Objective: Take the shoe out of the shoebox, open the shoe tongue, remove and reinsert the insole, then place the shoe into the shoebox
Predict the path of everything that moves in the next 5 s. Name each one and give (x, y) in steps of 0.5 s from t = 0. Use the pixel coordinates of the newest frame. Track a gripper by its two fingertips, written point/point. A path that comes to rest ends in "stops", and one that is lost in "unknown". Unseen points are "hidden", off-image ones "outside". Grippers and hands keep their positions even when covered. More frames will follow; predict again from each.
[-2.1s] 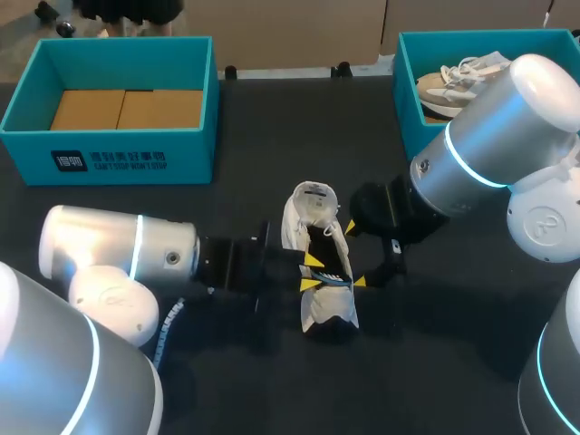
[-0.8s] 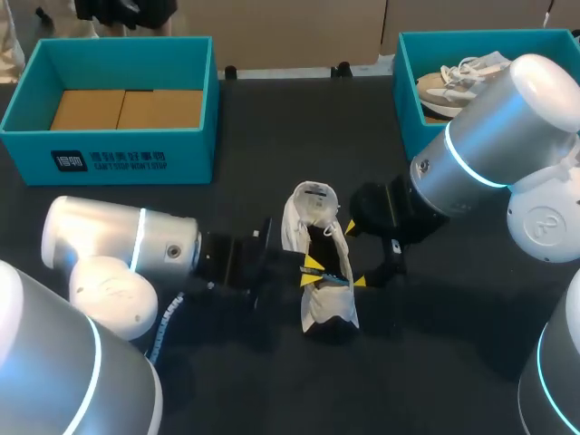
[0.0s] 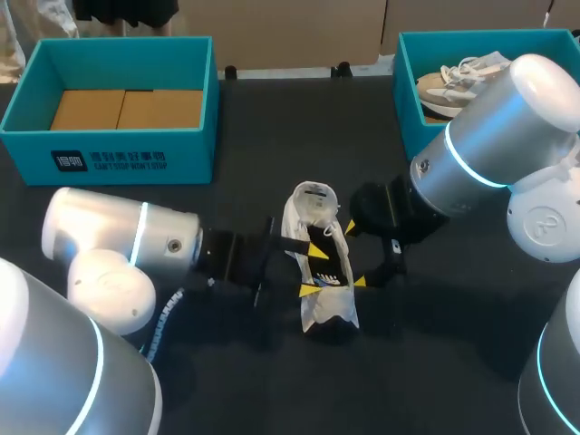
robot's left gripper: (326, 263)/(322, 285) (318, 254)/(310, 279) (327, 232)/(302, 278) (334, 221)/(301, 263) (335, 220)/(302, 261) (336, 225)/(297, 261) (325, 237)/(288, 254) (307, 248)/(305, 248) (320, 262)/(319, 262) (322, 285)/(322, 285) (327, 292)/(326, 292)
robot's right gripper: (359, 284)/(351, 238) (359, 284)/(351, 238) (365, 279)/(359, 234) (394, 265)/(387, 219) (433, 237)/(421, 192) (461, 217)/(447, 172) stops

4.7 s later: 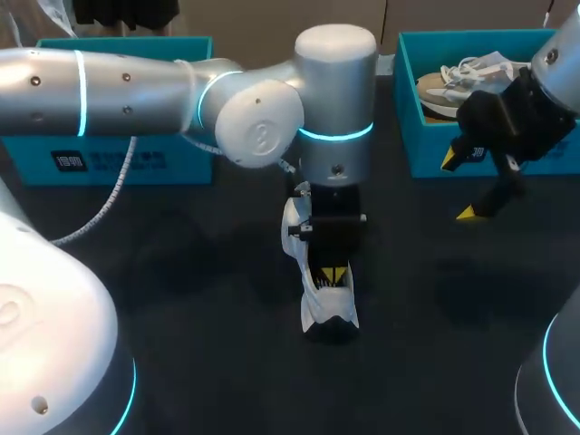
robot's left gripper: (333, 278)/(332, 278) (329, 303)/(328, 303) (333, 298)/(332, 298) (329, 293)/(328, 293) (330, 260)/(329, 260) (328, 253)/(302, 256) (342, 246)/(295, 252) (342, 226)/(294, 231) (334, 196)/(285, 199) (321, 206)/(297, 207) (323, 220)/(307, 220)

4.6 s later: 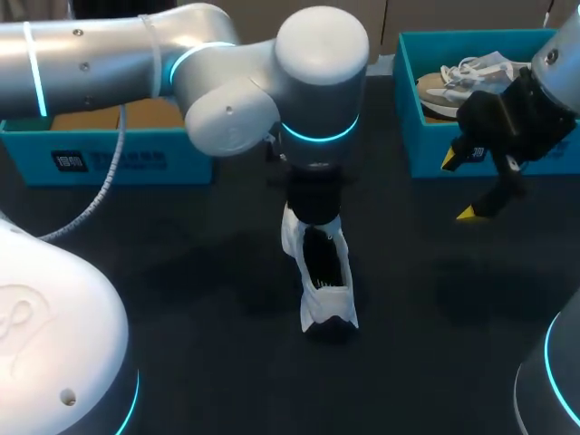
robot's left gripper: (321, 208)/(299, 210) (324, 222)/(308, 222) (326, 240)/(307, 240) (324, 250)/(309, 252) (327, 256)/(312, 261) (334, 234)/(304, 258) (330, 231)/(297, 264) (309, 236)/(297, 281) (305, 258)/(313, 305) (330, 285)/(337, 331) (333, 297)/(339, 338)

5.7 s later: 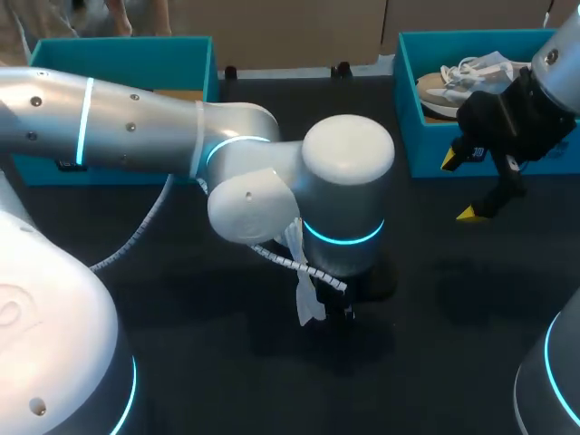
white sneaker with black heel: (320, 256) (318, 240) (314, 204) (312, 171) (290, 156) (262, 145) (212, 128) (147, 107) (100, 94) (53, 81) (46, 77)
robot's left gripper: (332, 320)/(334, 329) (330, 306)/(331, 314) (321, 273)/(321, 281) (316, 234)/(314, 243) (311, 231)/(310, 239) (268, 212)/(265, 220) (203, 182)/(199, 189) (131, 163)/(128, 169) (62, 145)/(58, 151) (18, 129)/(13, 135) (18, 122)/(13, 127)

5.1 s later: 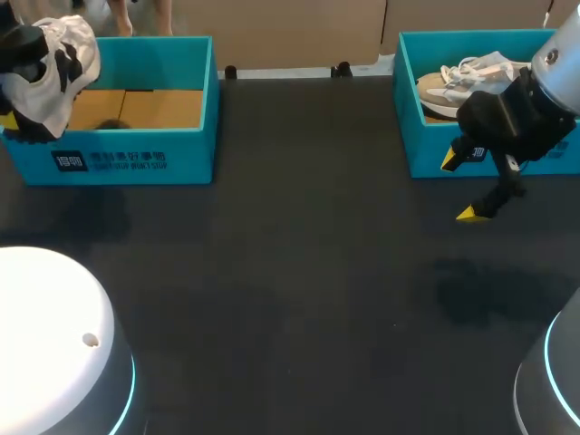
white sneaker with black heel: (47, 77) (45, 72) (27, 53) (27, 44) (28, 40) (48, 48) (69, 56) (77, 79) (88, 82) (93, 87) (98, 102)
robot's left gripper: (19, 122)/(13, 127) (17, 118)/(12, 124) (8, 101)/(3, 106) (8, 90)/(4, 95) (9, 86)/(4, 91) outside outside outside (8, 83)/outside (13, 77)/(4, 76) (25, 101)/(16, 99)

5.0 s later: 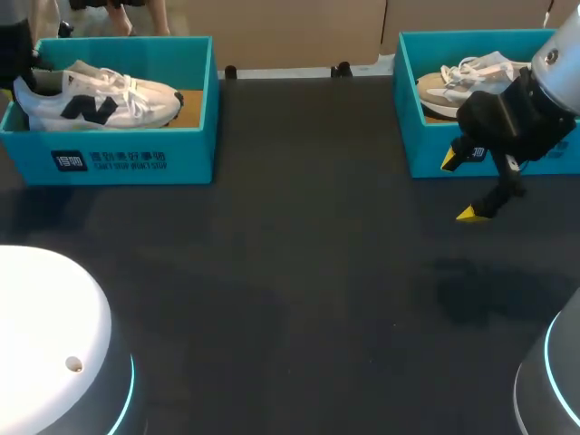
white sneaker with black heel: (98, 101) (105, 114) (109, 125) (112, 133) stops
robot's left gripper: (24, 100)/(16, 98) (36, 112)/(28, 111) (42, 128)/(35, 126) (47, 138)/(39, 137) (54, 138)/(35, 134) (59, 118)/(22, 113) (54, 93)/(7, 92) (47, 80)/outside stops
robot's right gripper: (462, 219)/(448, 173) (462, 219)/(448, 173) (462, 219)/(448, 173) (462, 219)/(448, 173) (462, 219)/(448, 173) (462, 219)/(448, 173) (462, 219)/(448, 173) (480, 187)/(473, 144) (491, 144)/(502, 111) (488, 139)/(513, 114) (489, 141)/(515, 115)

